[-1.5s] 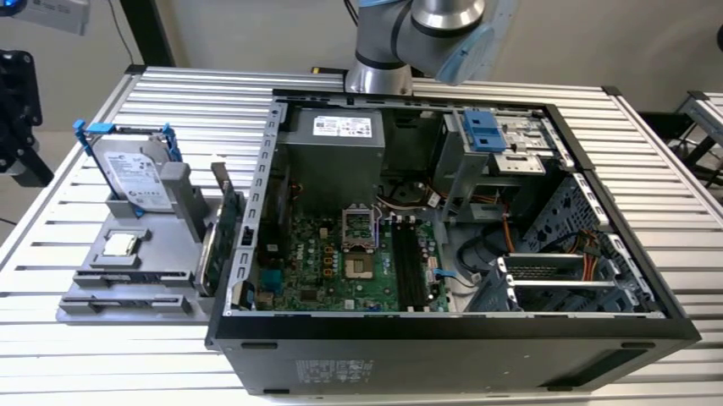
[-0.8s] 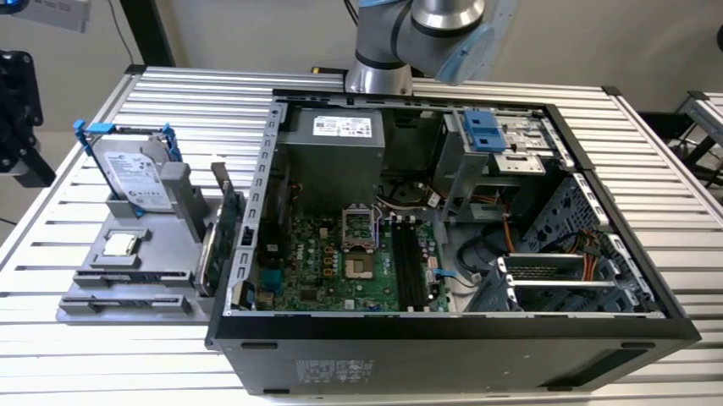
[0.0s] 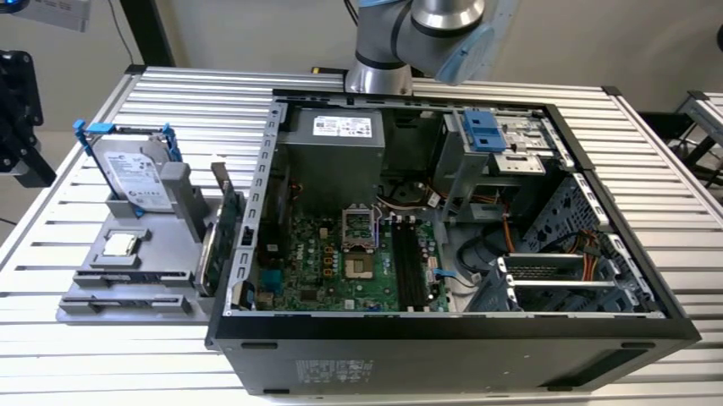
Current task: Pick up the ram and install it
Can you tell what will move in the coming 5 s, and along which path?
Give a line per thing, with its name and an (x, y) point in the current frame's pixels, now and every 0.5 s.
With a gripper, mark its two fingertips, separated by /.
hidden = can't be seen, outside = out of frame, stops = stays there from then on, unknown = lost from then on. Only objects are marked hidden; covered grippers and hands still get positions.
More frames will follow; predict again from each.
gripper: (40, 185)/(40, 185) (40, 185)/(40, 185) (51, 141)/(7, 215) (51, 141)/(7, 216) (55, 146)/(13, 220) (58, 149)/(17, 222) (61, 153)/(21, 225) (63, 155)/(24, 228) (65, 156)/(26, 229) stops

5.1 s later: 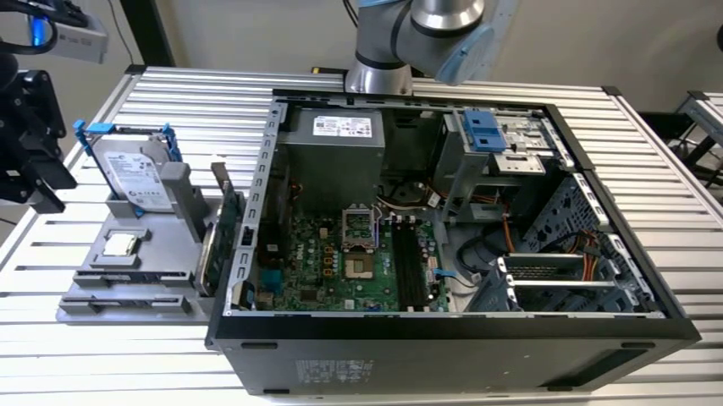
gripper: (67, 160)/(29, 232) (68, 161)/(31, 233) (70, 164)/(34, 236) (73, 167)/(37, 238) (75, 169)/(40, 241) (77, 172)/(43, 243) (80, 175)/(46, 245) (82, 177)/(49, 248) (84, 180)/(52, 250) (86, 183)/(54, 252) (88, 185)/(56, 254)

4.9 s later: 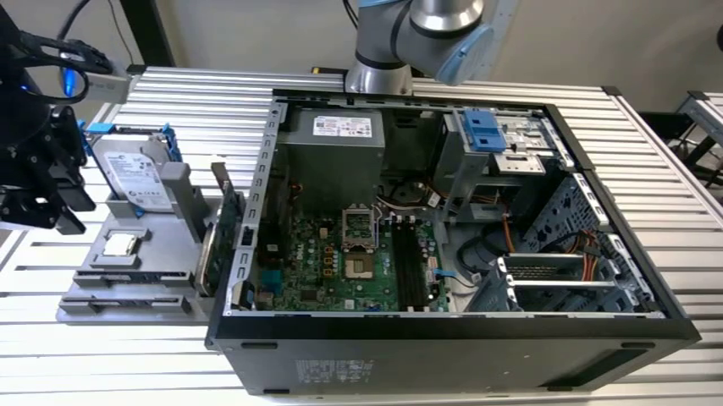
gripper: (87, 184)/(56, 254) (88, 185)/(57, 254) (88, 185)/(57, 255) (89, 187)/(58, 256) (92, 191)/(63, 260) (96, 197)/(66, 265) (97, 202)/(69, 270) (99, 210)/(71, 278) (101, 216)/(73, 284) (102, 221)/(75, 289) (105, 226)/(79, 295)

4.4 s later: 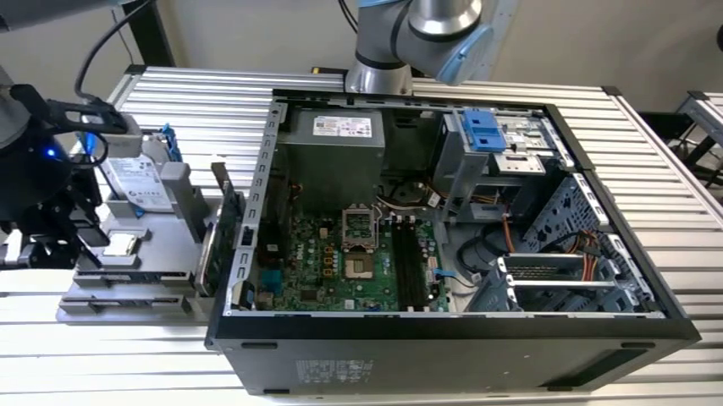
gripper: (102, 220)/(75, 288) (104, 225)/(78, 293) (106, 233)/(81, 301) (107, 239)/(82, 308) (109, 244)/(83, 312) (112, 247)/(85, 315) (115, 251)/(88, 319) (117, 255)/(91, 322) (119, 259)/(92, 326) (120, 265)/(94, 332) (122, 268)/(96, 335)

